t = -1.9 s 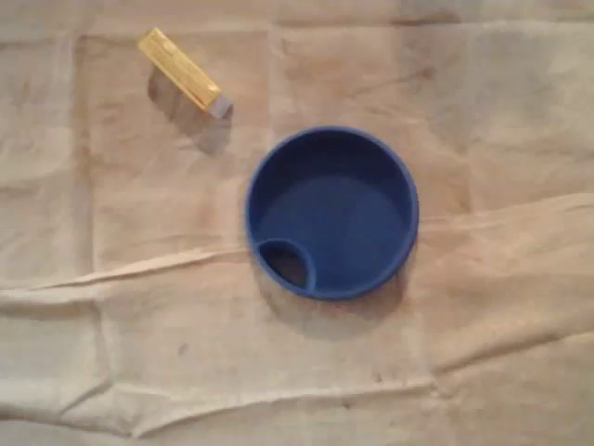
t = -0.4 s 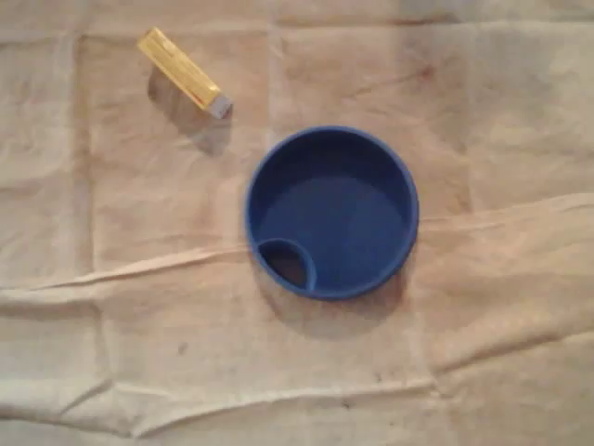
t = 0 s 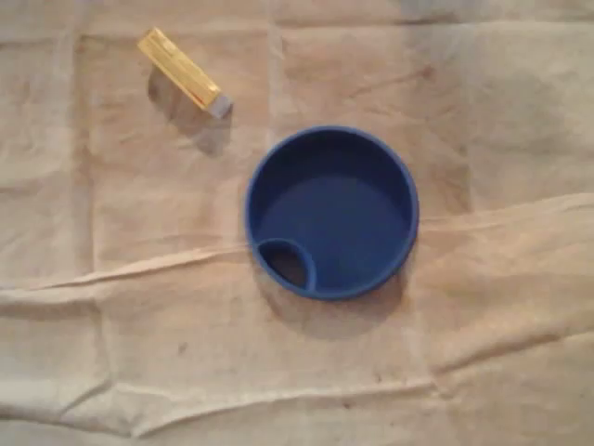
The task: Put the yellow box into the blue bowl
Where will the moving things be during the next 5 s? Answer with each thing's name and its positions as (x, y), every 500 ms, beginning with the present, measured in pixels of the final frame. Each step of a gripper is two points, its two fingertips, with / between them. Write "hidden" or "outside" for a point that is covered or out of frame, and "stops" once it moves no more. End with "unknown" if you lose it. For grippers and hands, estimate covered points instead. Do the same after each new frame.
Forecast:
black robot gripper: outside outside outside (226, 19)/(236, 13) (205, 61)/(215, 54) (186, 93)/(204, 79) (159, 116)/(200, 82) (177, 111)/(211, 82) (187, 120)/(220, 89) (192, 123)/(222, 91) (192, 126)/(220, 93)

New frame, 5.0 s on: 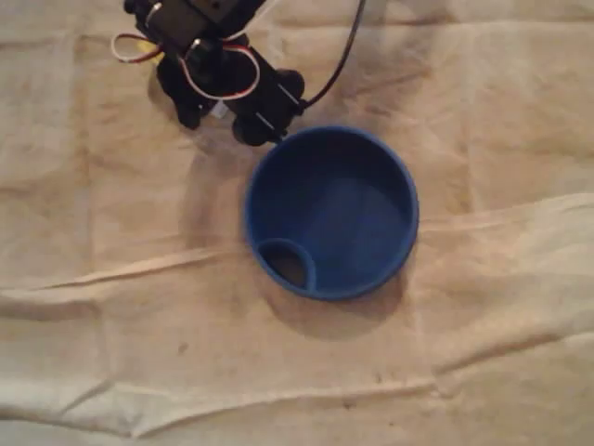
yellow box: (185, 73) (181, 70) (178, 67) (148, 35) (155, 28) (226, 85) (290, 168) (323, 183) (333, 206) (338, 230) (339, 235)
black robot gripper: (192, 126)/(220, 93) (191, 113)/(214, 87) (190, 100)/(209, 81) (170, 62)/(187, 42) (183, 50)/(200, 26) (272, 114)/(284, 85) (333, 191)/(341, 162) (366, 205)/(372, 176) (375, 188)/(381, 158) (378, 163)/(385, 133) outside

